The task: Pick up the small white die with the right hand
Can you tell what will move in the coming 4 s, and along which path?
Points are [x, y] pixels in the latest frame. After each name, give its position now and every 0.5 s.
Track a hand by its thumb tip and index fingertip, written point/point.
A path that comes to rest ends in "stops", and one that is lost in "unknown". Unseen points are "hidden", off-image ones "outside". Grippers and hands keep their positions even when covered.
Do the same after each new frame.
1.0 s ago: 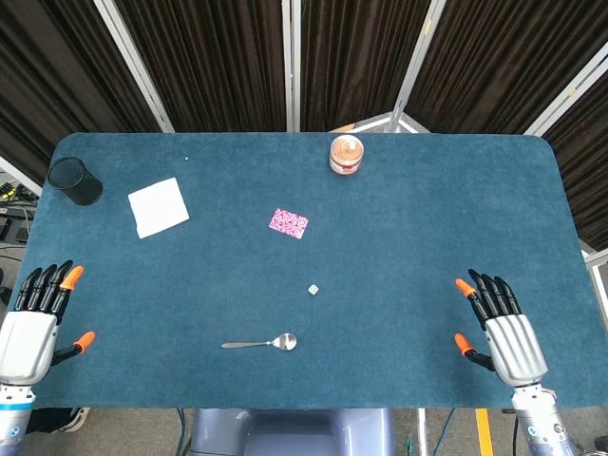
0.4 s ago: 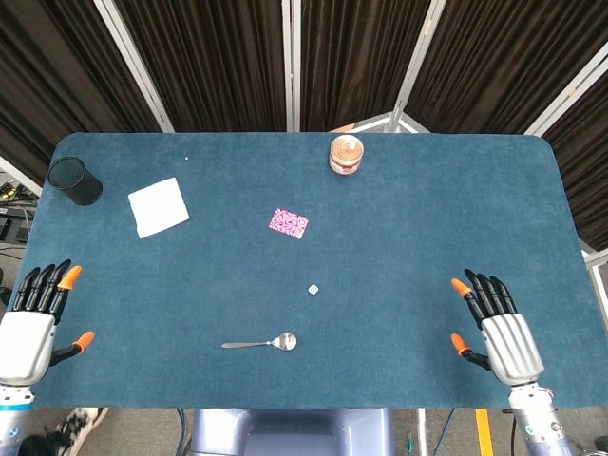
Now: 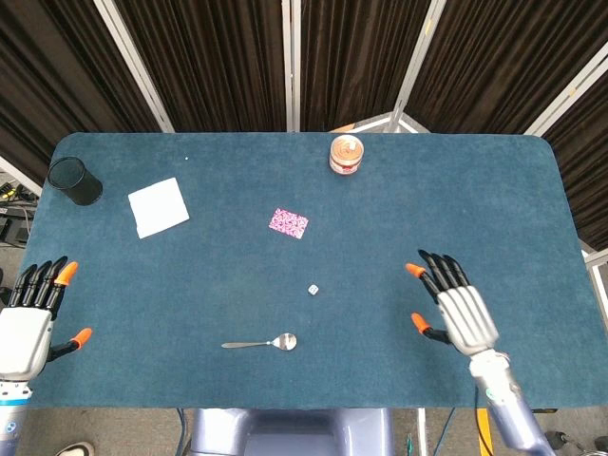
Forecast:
small white die: [313, 290] [313, 290] [313, 290] [313, 290] [313, 290] [314, 290] [315, 286] [333, 273] [360, 261]
left hand: [90, 330]/[76, 263] [84, 326]/[67, 258] [80, 325]/[63, 257] [78, 324]/[58, 256] [79, 324]/[59, 256] [81, 324]/[62, 256] [82, 325]/[63, 257] [85, 327]/[68, 259] [89, 328]/[73, 260]
right hand: [412, 314]/[407, 265] [353, 304]/[343, 272] [324, 303]/[314, 279] [317, 302]/[309, 282] [313, 300]/[307, 284] [314, 296]/[310, 287] [314, 292]/[310, 283] [334, 278]/[329, 267] [363, 267]/[356, 252]

